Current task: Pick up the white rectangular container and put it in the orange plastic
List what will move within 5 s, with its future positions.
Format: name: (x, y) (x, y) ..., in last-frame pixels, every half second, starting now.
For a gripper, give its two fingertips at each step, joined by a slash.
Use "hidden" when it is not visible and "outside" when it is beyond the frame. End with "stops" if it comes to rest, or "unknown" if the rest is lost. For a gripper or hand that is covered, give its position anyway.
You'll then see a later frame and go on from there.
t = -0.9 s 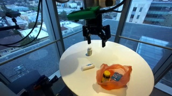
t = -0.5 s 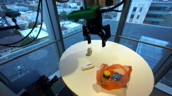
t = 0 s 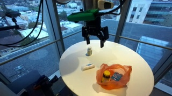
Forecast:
white rectangular container: (88, 67) (88, 67) (88, 67) (88, 67) (88, 67) (88, 67) (88, 67) (88, 67) (90, 66) (95, 58) (104, 54)
gripper: (102, 48)/(89, 44) (96, 50)/(86, 46) (94, 56)/(86, 51) (93, 59)/(86, 53) (93, 63)/(86, 58) (92, 66)/(85, 61) (91, 68)/(85, 63) (91, 69)/(85, 64) (90, 68)/(87, 65) (98, 59)/(94, 57) (108, 54)/(104, 52)

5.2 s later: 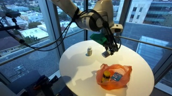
white rectangular container: (108, 53) (114, 59) (120, 64) (120, 68) (119, 71) (117, 74) (119, 76) stops
gripper: (112, 55)/(108, 52) (121, 59)/(116, 56) (125, 66)/(120, 62) (126, 72)/(121, 68) (125, 74)/(120, 70) (121, 76)/(116, 72) (123, 75)/(113, 69) (120, 68)/(109, 62) (112, 60)/(101, 56) (101, 54)/(90, 51) (91, 50)/(79, 46)

